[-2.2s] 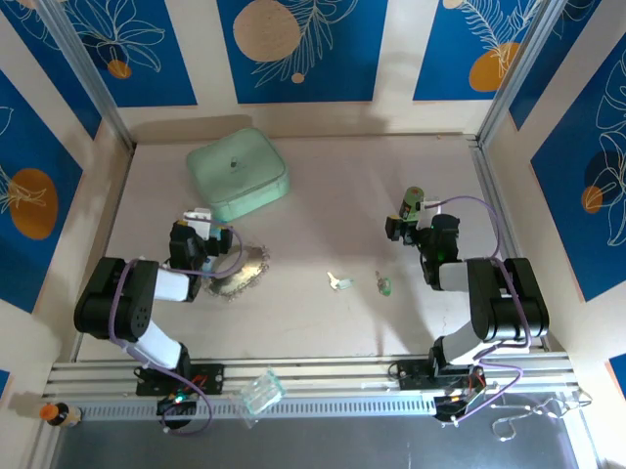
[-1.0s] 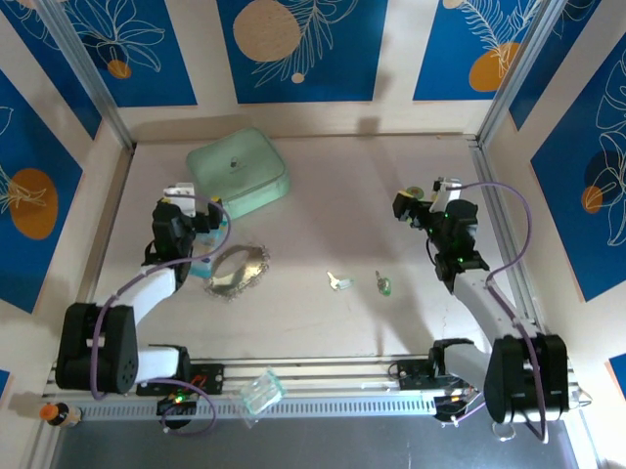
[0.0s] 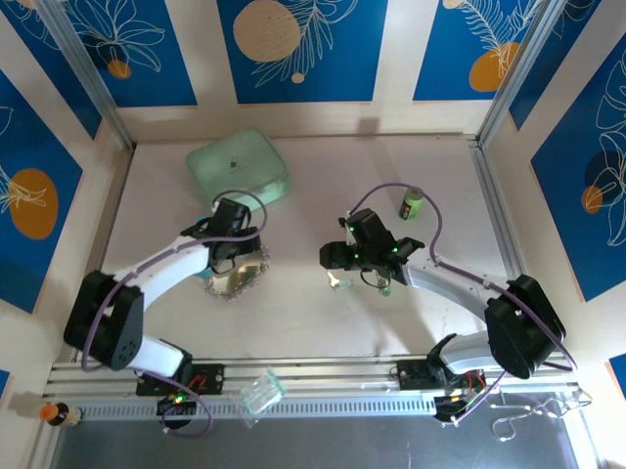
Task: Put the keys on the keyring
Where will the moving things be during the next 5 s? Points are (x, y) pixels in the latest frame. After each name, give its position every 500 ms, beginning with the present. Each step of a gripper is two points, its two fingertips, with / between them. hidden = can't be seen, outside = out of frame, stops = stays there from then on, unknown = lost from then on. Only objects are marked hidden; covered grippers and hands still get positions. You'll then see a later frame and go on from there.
large metal keyring with small rings: (237, 272) (237, 272) (237, 272) (240, 268) (247, 257) (254, 247) (276, 259) (302, 275) (313, 278) (312, 278) (307, 279)
robot's left gripper: (230, 244)/(252, 240) (242, 237)/(257, 233) (245, 242)/(255, 239) (248, 244)/(255, 242) (250, 244)/(254, 243) (259, 232)/(259, 232) (282, 228)/(282, 228) (301, 255)/(301, 255) (307, 265)/(307, 265) (310, 268)/(310, 268) (311, 271)/(311, 271)
robot's right gripper: (325, 256)/(344, 255) (328, 254)/(346, 254) (329, 255)/(347, 255) (330, 255)/(346, 255) (330, 255)/(346, 255) (338, 250)/(354, 250) (357, 234)/(372, 232) (343, 248)/(352, 237) (325, 278)/(331, 263) (319, 294)/(323, 273) (315, 304)/(317, 282)

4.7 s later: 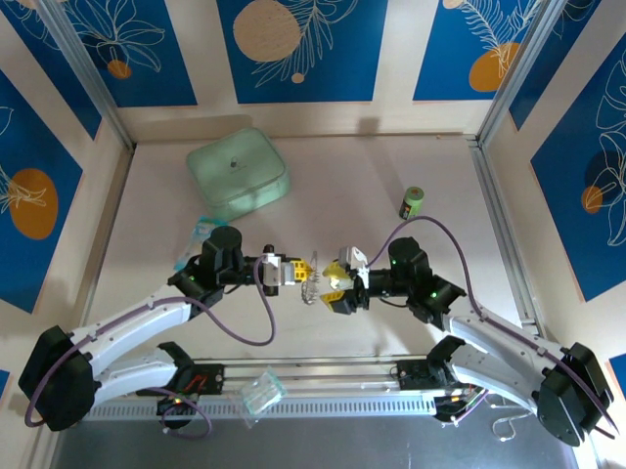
large metal keyring with small rings: (311, 278) (304, 280) (309, 284) (310, 287) (313, 290) (314, 292) (313, 293) (313, 292) (309, 278) (296, 258) (291, 284)
robot's left gripper: (310, 270)/(310, 270) (311, 270)/(311, 270) (312, 271)/(312, 271) (316, 274)/(316, 274) (318, 270)/(318, 278) (305, 271)/(305, 283) (309, 276)/(308, 286) (309, 283)/(309, 283) (307, 262)/(307, 262) (298, 237)/(298, 237) (290, 262)/(290, 262)
robot's right gripper: (321, 296)/(324, 274) (312, 306)/(314, 282) (320, 294)/(323, 277) (320, 279)/(323, 268) (317, 277)/(317, 277) (319, 281)/(319, 280) (315, 282)/(315, 281) (312, 283)/(312, 282) (333, 270)/(337, 259) (301, 291)/(303, 283) (301, 273)/(304, 265)

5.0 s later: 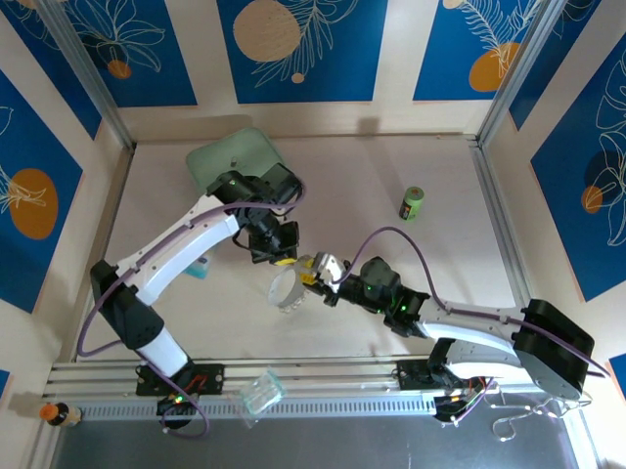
large metal keyring with small rings: (291, 284) (292, 285) (293, 285) (292, 283) (294, 284) (304, 294) (304, 301) (305, 306) (308, 304) (304, 309) (306, 303)
robot's left gripper: (290, 262)/(290, 262) (290, 275)/(290, 275) (290, 274)/(290, 274) (292, 272)/(293, 272) (277, 234)/(291, 230) (281, 259)/(285, 266) (301, 294)/(301, 294) (304, 285)/(305, 301) (307, 288)/(307, 296) (303, 290)/(303, 290) (305, 284)/(305, 284)
robot's right gripper: (301, 272)/(305, 265) (293, 282)/(297, 271) (293, 275)/(295, 272) (294, 273)/(294, 272) (301, 269)/(301, 269) (312, 275)/(312, 274) (314, 282)/(314, 282) (313, 288)/(313, 287) (311, 289)/(312, 289) (313, 294)/(315, 284) (315, 289)/(317, 281)

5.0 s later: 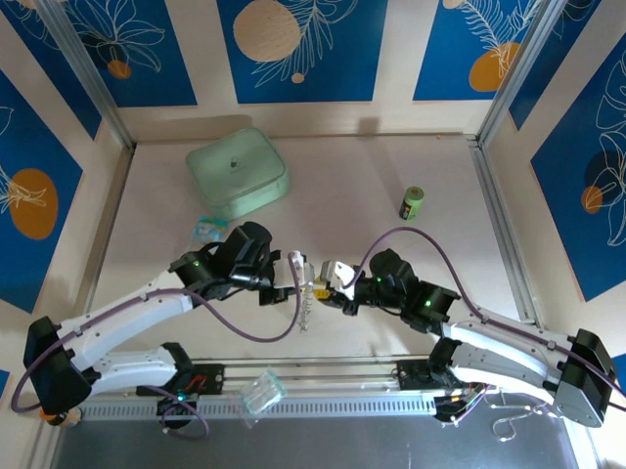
robot's left gripper: (305, 284)/(305, 284) (304, 286)/(304, 286) (304, 287)/(304, 287) (290, 281)/(291, 287) (298, 302)/(299, 308) (301, 293)/(303, 308) (303, 292)/(304, 303) (304, 298)/(304, 298) (303, 294)/(303, 294) (303, 296)/(303, 296) (303, 290)/(304, 297)
robot's right gripper: (315, 290)/(317, 281) (311, 291)/(313, 282) (307, 287)/(307, 286) (310, 289)/(310, 288) (309, 293)/(309, 293) (309, 294)/(309, 294) (309, 296)/(309, 295) (308, 299)/(309, 296) (315, 298)/(317, 288) (309, 297)/(310, 291) (308, 296)/(308, 295)

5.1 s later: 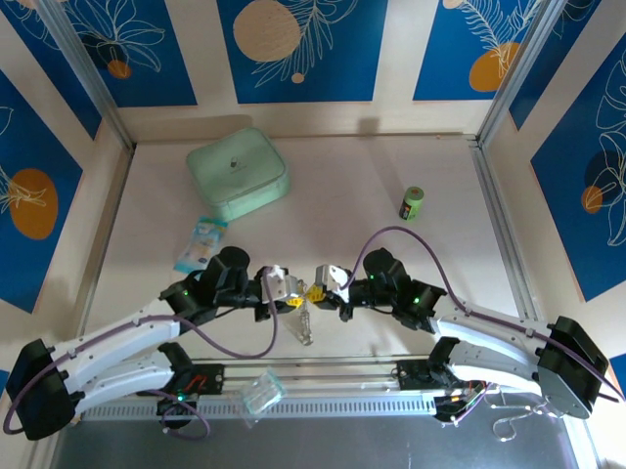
large metal keyring with small rings: (302, 313) (303, 313) (302, 316) (303, 313) (304, 311) (304, 309) (298, 298) stops
robot's left gripper: (300, 291)/(301, 299) (299, 293)/(300, 301) (301, 296)/(302, 299) (301, 296)/(302, 301) (302, 300)/(302, 300) (298, 287)/(298, 287) (294, 279)/(294, 279) stops
robot's right gripper: (308, 295)/(308, 295) (307, 296)/(307, 296) (305, 300)/(305, 299) (305, 301)/(305, 300) (305, 304)/(306, 295) (343, 275)/(352, 270) (351, 283)/(361, 282) (343, 286)/(355, 287) (337, 285)/(347, 286) (338, 284)/(340, 284) (338, 283)/(341, 283)

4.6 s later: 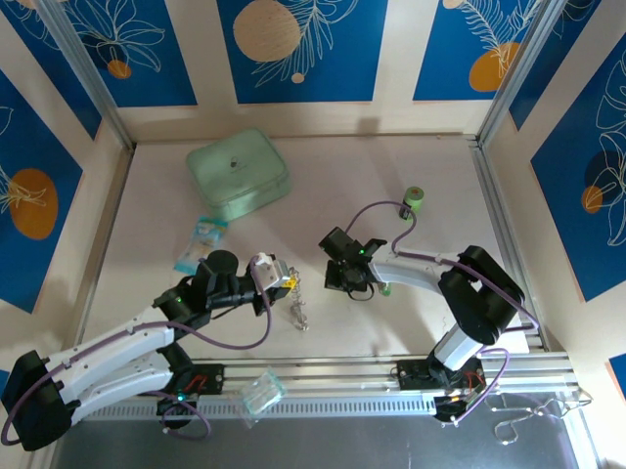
key with pale blue tag: hidden hidden hidden hidden hidden hidden (334, 286) (321, 289) (310, 291) (304, 289) (303, 287)
robot's right gripper: (339, 283)/(340, 283) (337, 283)/(341, 284) (337, 285)/(341, 286) (339, 286)/(342, 286) (338, 286)/(342, 286) (339, 284)/(339, 284) (336, 274)/(336, 274) (324, 287)/(324, 286) (311, 287)/(312, 287) (306, 284)/(306, 284) (307, 278)/(307, 278)

